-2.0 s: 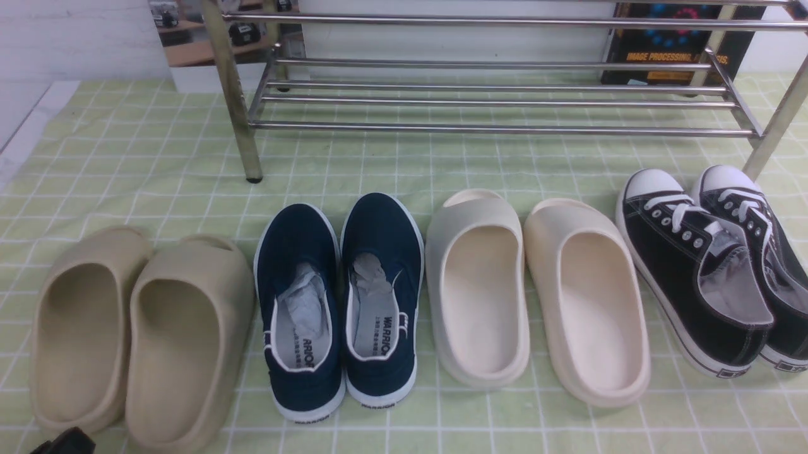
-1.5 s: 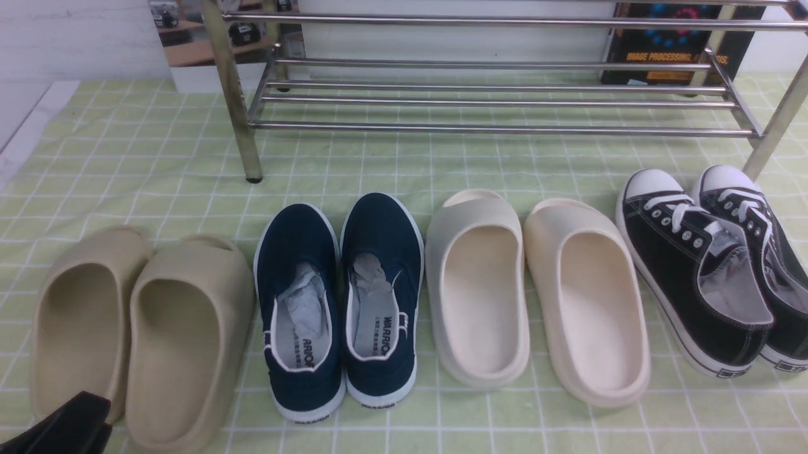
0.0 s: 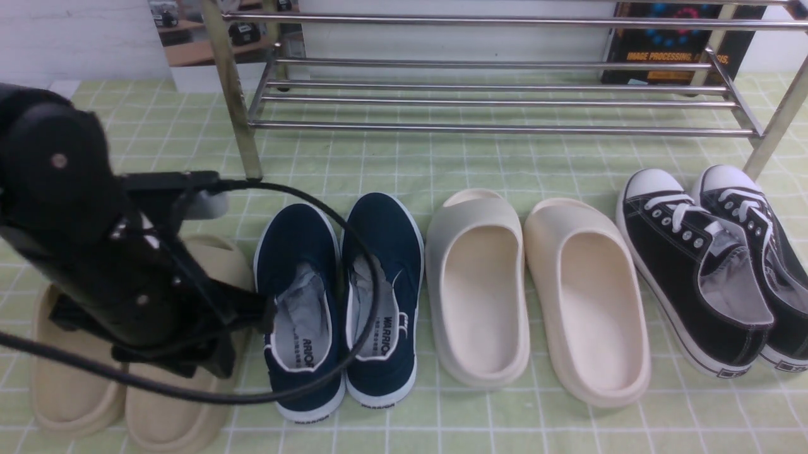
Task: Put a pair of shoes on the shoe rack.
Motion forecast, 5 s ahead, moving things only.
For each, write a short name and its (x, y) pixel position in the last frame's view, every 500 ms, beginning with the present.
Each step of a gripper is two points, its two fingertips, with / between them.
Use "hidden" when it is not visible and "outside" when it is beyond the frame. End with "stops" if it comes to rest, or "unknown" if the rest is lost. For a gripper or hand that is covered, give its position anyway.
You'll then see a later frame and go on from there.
navy canvas slip-on shoe: (300, 311) (304, 282) (307, 252) (320, 187) (339, 121) (346, 88) (345, 89) (344, 100) (346, 99) (348, 95) (348, 87)
robot's left gripper: (204, 361)/(236, 360) (279, 347)/(313, 339) (287, 360)/(300, 357) (300, 195)/(303, 194) (311, 152)/(314, 151) (327, 122)/(329, 122) (328, 95)/(333, 94) (316, 81)/(342, 74) (321, 101)/(322, 101) (351, 155)/(351, 155) (352, 96)/(352, 96)

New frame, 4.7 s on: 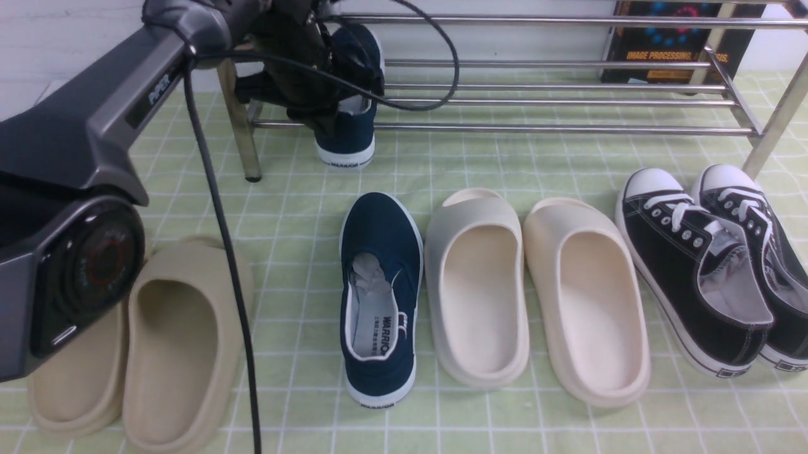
navy canvas slip-on shoe: (381, 299) (381, 299) (381, 299) (381, 299) (381, 299) (381, 299) (381, 299) (384, 254) (391, 161) (444, 116) (415, 86)
robot's left gripper: (350, 125)/(350, 125) (343, 94)/(343, 94) (326, 96)/(333, 95) (262, 6)/outside (260, 224)/(303, 223) (352, 323)/(387, 323) (362, 346)/(388, 345) (374, 302)/(376, 302) (386, 178)/(388, 178) (442, 128)/(443, 128) (419, 100)/(421, 99)

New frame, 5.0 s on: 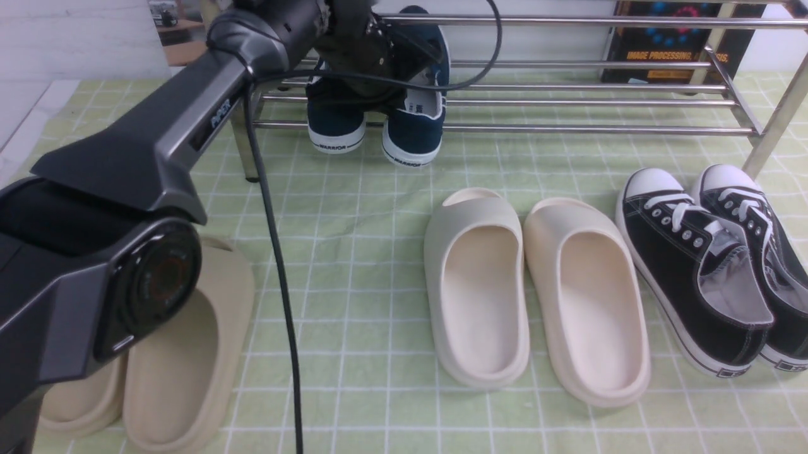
robot's left gripper: (419, 100)/(421, 99) (406, 77)/(415, 73) (402, 60)/(427, 48) outside outside outside outside outside (2, 400)/(2, 400) outside outside

